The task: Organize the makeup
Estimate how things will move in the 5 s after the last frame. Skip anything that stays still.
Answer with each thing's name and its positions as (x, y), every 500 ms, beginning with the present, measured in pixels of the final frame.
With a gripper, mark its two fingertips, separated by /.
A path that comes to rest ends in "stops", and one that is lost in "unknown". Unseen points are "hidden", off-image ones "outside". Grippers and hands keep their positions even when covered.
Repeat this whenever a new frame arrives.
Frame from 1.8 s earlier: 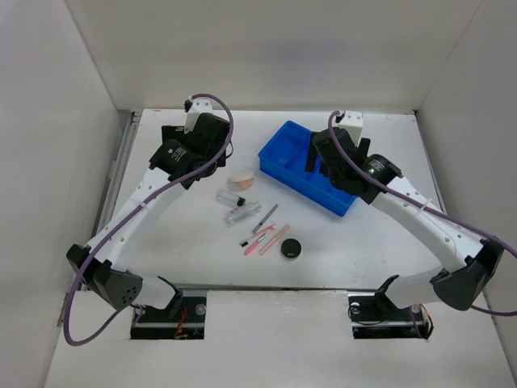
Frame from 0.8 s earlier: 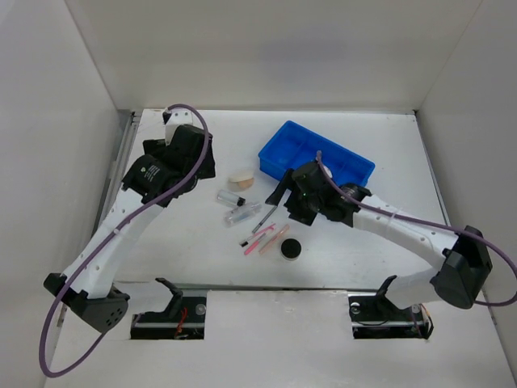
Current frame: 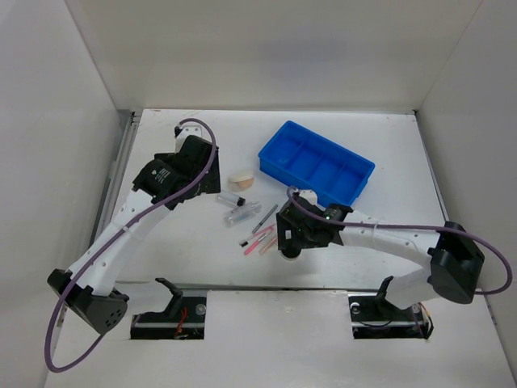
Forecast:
round black-lidded jar: (291, 249) (291, 249) (290, 250) (298, 217) (338, 182) (348, 175) (348, 181) stops
robot's left gripper: (173, 184)/(209, 183) (175, 189)/(211, 188) (176, 189)/(211, 188) (176, 189)/(211, 188) (176, 189)/(211, 188) (175, 191)/(211, 190) (184, 187)/(219, 187) (218, 177)/(242, 171) (222, 176)/(242, 164) (229, 182)/(244, 172) (232, 179)/(242, 171)
robot's right gripper: (281, 245)/(308, 243) (274, 253)/(301, 250) (277, 249)/(300, 248) (284, 221)/(304, 222) (336, 170)/(354, 177) (341, 169)/(359, 176) (340, 164)/(363, 173) (358, 141)/(382, 154) (361, 149)/(386, 161) (361, 153)/(387, 164) (361, 154)/(387, 165)

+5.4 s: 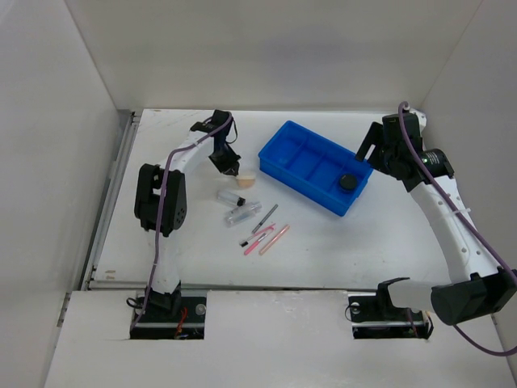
round cream powder puff: (243, 175) (239, 139) (282, 137) (287, 140) (281, 142) (283, 148) stops
beige makeup sponge: (246, 182) (246, 182) (246, 182) (246, 182) (246, 183) (246, 183) (246, 183) (246, 183) (247, 183) (252, 157) (267, 148)
robot's left gripper: (235, 175)/(236, 174) (225, 136)/(227, 135) (278, 132)/(280, 132) (272, 133)/(273, 133) (273, 139)/(275, 139) (265, 136)/(282, 139) (250, 145)/(268, 147) (235, 174)/(255, 176) (240, 181)/(255, 183) (244, 171)/(248, 171) (276, 128)/(280, 128)
robot's right gripper: (361, 154)/(387, 165) (364, 156)/(390, 167) (366, 158)/(392, 169) (368, 160)/(394, 171) (367, 160)/(393, 171) (365, 162)/(391, 172) (363, 165)/(390, 176) stops

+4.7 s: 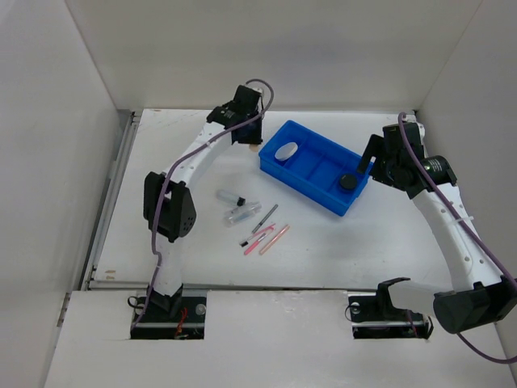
beige makeup sponge: (254, 145) (278, 150) (275, 156) (273, 158) (273, 158) (273, 158) (273, 158) (273, 158) (273, 158) hidden hidden
clear plastic bottle: (243, 213) (243, 213) (243, 213) (243, 213) (243, 213) (243, 213) (244, 213) (244, 213) (245, 211) (269, 169) (296, 156)
robot's left gripper: (254, 142)/(259, 142) (280, 141)/(287, 141) (270, 135)/(293, 137) (231, 186)/(256, 195) (227, 197)/(252, 205) (230, 204)/(251, 211) (235, 209)/(252, 215) (239, 210)/(250, 215) (239, 209)/(250, 213) (259, 166)/(271, 170) (294, 153)/(304, 158)

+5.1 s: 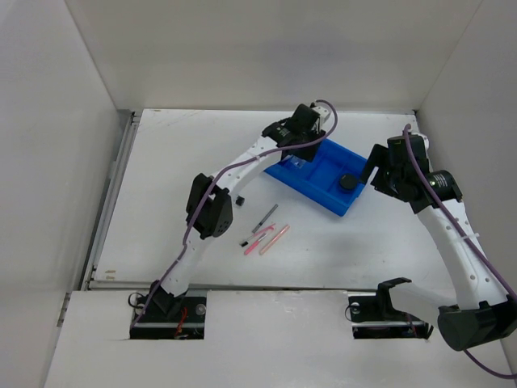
clear vial with black cap: (231, 196) (231, 196) (231, 196) (231, 196) (231, 196) (231, 196) (229, 179) (276, 155) (303, 160) (309, 167) (309, 167)
robot's left gripper: (301, 150)/(311, 155) (304, 141)/(314, 146) (294, 137)/(318, 146) (226, 158)/(255, 148) (215, 206)/(236, 189) (227, 204)/(239, 191) (224, 181)/(233, 178) (280, 143)/(289, 147) (303, 155)/(310, 160) (299, 146)/(319, 158) (264, 163)/(283, 173)
robot's right gripper: (363, 176)/(389, 187) (363, 177)/(390, 188) (364, 178)/(390, 189) (362, 177)/(388, 189) (362, 177)/(387, 188) (362, 178)/(388, 188) (363, 178)/(389, 189) (366, 181)/(392, 194) (366, 184)/(391, 198) stops

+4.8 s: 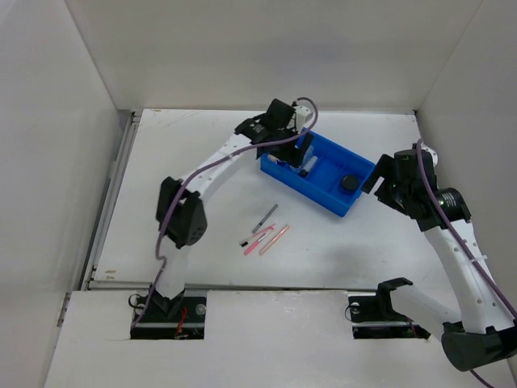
thin grey makeup pencil: (265, 218) (265, 218) (265, 218) (256, 216) (268, 201) (315, 166) (329, 163) (333, 179) stops
robot's left gripper: (281, 151)/(301, 162) (258, 202)/(273, 210) (261, 212)/(274, 218) (265, 214)/(267, 215) (263, 186)/(265, 187) (322, 156)/(324, 157) (335, 156)/(337, 157) (322, 149)/(346, 161) (271, 184)/(280, 189) (265, 226)/(274, 231) (271, 236)/(279, 240)

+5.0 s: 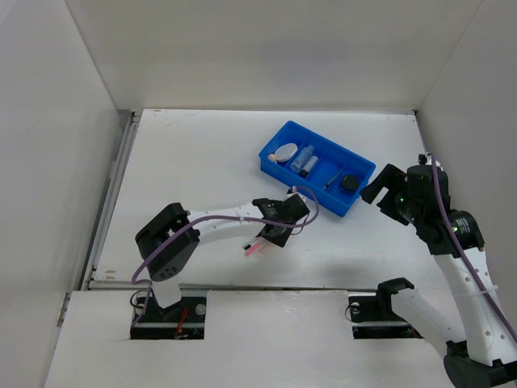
peach makeup stick: (275, 239) (277, 240) (290, 221) (319, 171) (327, 170) (324, 171) (320, 171) stops
bright pink makeup brush: (258, 243) (258, 243) (258, 243) (258, 243) (258, 243) (258, 243) (258, 243) (258, 243) (260, 245) (276, 227) (308, 192)
robot's left gripper: (271, 236)/(279, 240) (273, 238)/(281, 243) (278, 239)/(280, 241) (323, 165)/(326, 167) (331, 163)/(334, 165) (322, 158)/(337, 167) (269, 193)/(284, 201) (255, 235)/(263, 240) (256, 244)/(261, 247) (265, 242)/(267, 244) (320, 174)/(322, 176)

